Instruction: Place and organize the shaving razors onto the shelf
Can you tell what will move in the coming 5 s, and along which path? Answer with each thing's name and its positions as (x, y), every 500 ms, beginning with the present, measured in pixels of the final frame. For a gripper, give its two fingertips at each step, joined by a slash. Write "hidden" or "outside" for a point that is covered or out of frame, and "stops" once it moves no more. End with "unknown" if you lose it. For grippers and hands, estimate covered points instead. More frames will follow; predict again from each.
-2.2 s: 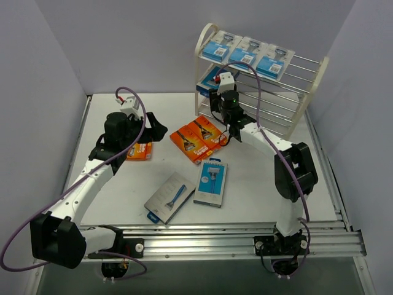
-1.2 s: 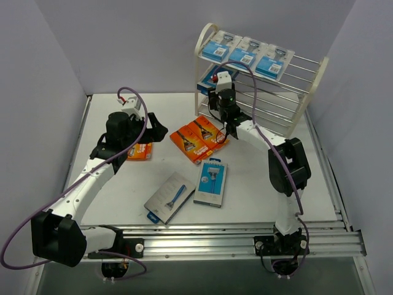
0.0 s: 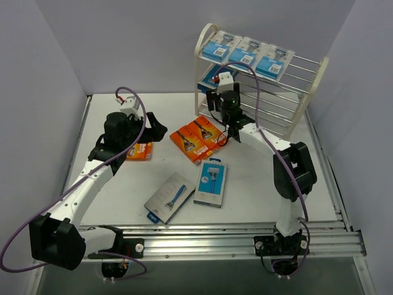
gray razor box: (170, 198) (170, 198) (170, 198) (170, 198) (170, 198) (170, 198) (173, 187) (175, 177) (176, 170) stops
orange razor box: (190, 144) (190, 144) (190, 144) (190, 144) (190, 144) (190, 144) (190, 144) (193, 144) (196, 143) (198, 142) (200, 142)
robot's left gripper: (150, 129)/(167, 128) (147, 129)/(165, 126) (145, 150)/(160, 143) (130, 158)/(144, 148) (128, 165)/(142, 154) (126, 168)/(140, 157) (124, 167)/(138, 155) (128, 171)/(140, 159) (137, 180)/(146, 166) (141, 180)/(147, 167) (146, 182)/(152, 171)
robot's right gripper: (212, 96)/(227, 93) (217, 112)/(233, 109) (196, 150)/(213, 144) (173, 195)/(186, 181) (166, 219)/(176, 204) (159, 218)/(170, 202) (159, 204)/(171, 191) (161, 184)/(174, 172) (159, 174)/(172, 164) (165, 172)/(178, 163) (172, 163)/(186, 155)

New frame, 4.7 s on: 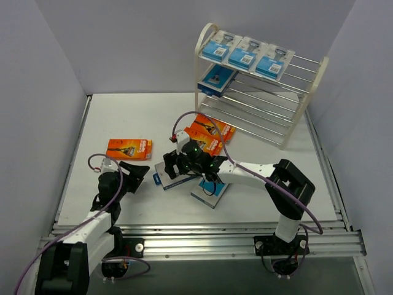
robot's left gripper: (143, 177)/(148, 167) (150, 180)/(156, 170) (156, 178)/(159, 172) (157, 175)/(158, 173) (156, 170)/(157, 170) (154, 165)/(154, 165) (155, 165)/(155, 165) (156, 167)/(156, 167) (152, 170)/(157, 165) (146, 168)/(158, 158) (151, 174)/(162, 164)
robot's right gripper: (166, 169)/(180, 161) (177, 164)/(191, 157) (180, 161)/(194, 154) (182, 162)/(196, 155) (183, 168)/(198, 160) (177, 182)/(191, 166) (173, 192)/(185, 174) (175, 184)/(184, 171) (176, 179)/(180, 173) (175, 179)/(179, 174) (174, 182)/(177, 177)

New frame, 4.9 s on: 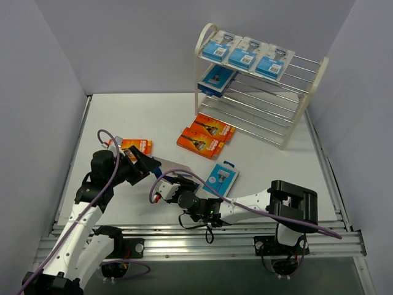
gray razor box: (174, 171) (172, 171) (173, 172) (173, 173) (171, 178) (167, 179) (168, 178) (170, 177) (169, 178) (168, 159) (184, 136)
robot's left gripper: (150, 172)/(161, 163) (155, 175)/(164, 167) (157, 173)/(164, 166) (158, 173)/(163, 167) (156, 176)/(161, 171) (150, 177)/(156, 173) (150, 176)/(157, 172) (151, 177)/(158, 173) (150, 179)/(156, 174) (145, 162)/(151, 157) (163, 140)/(167, 135)
robot's right gripper: (174, 182)/(177, 177) (173, 183)/(176, 178) (174, 184)/(177, 179) (172, 187)/(178, 178) (168, 194)/(178, 180) (172, 204)/(182, 188) (182, 195)/(194, 182) (190, 187)/(204, 176) (203, 172)/(219, 166) (201, 138)/(220, 136) (204, 93)/(224, 93)

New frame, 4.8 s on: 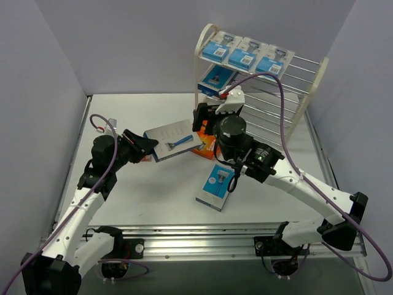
gray razor box: (173, 141) (208, 125) (233, 112) (241, 109) (246, 106) (244, 101) (244, 98) (244, 96) (243, 94) stops
robot's left gripper: (153, 146)/(157, 141) (187, 134)/(191, 129) (216, 115)/(219, 111) (230, 114)/(233, 110) (232, 115)/(235, 111) (231, 108)/(234, 104) (233, 105)/(235, 100) (232, 106)/(235, 101) (233, 100)/(235, 95) stops
robot's right gripper: (196, 110)/(216, 109) (221, 79)/(242, 81) (232, 72)/(253, 75) (232, 72)/(253, 75) (238, 75)/(259, 78) (233, 80)/(254, 83) (232, 80)/(253, 83) (229, 82)/(251, 84) (228, 84)/(249, 86) (226, 86)/(247, 88) (225, 86)/(248, 88)

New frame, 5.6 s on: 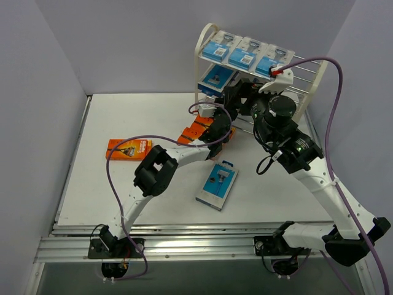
robot's left gripper: (234, 102)/(239, 91) (233, 108)/(240, 96) (225, 114)/(233, 103) (216, 106)/(224, 98) (154, 87)/(165, 79) (146, 128)/(163, 125) (148, 141)/(165, 139) stops
robot's right gripper: (226, 87)/(249, 89) (227, 87)/(250, 89) (233, 87)/(256, 90) (239, 98)/(261, 100) (239, 126)/(259, 128) (233, 123)/(253, 125) (234, 117)/(253, 118) (234, 114)/(251, 115) (233, 110)/(250, 110) (234, 107)/(251, 107) (233, 107)/(250, 105)

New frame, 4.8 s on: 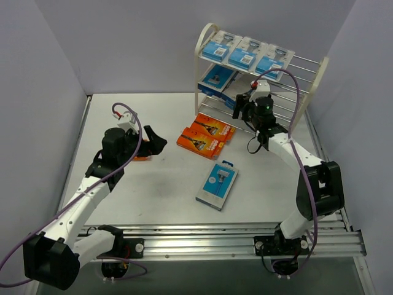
robot's left gripper: (150, 143)/(167, 141) (150, 143)/(167, 141) (150, 143)/(167, 141) (151, 143)/(168, 141) (154, 147)/(171, 147) (157, 152)/(174, 154) stops
robot's right gripper: (235, 106)/(251, 106) (232, 108)/(248, 106) (235, 108)/(253, 104) (249, 106)/(266, 105) (262, 105)/(279, 109) (261, 107)/(278, 113) (258, 108)/(275, 113) (256, 106)/(273, 110) (256, 104)/(274, 108) (258, 100)/(276, 103) (263, 98)/(281, 102)

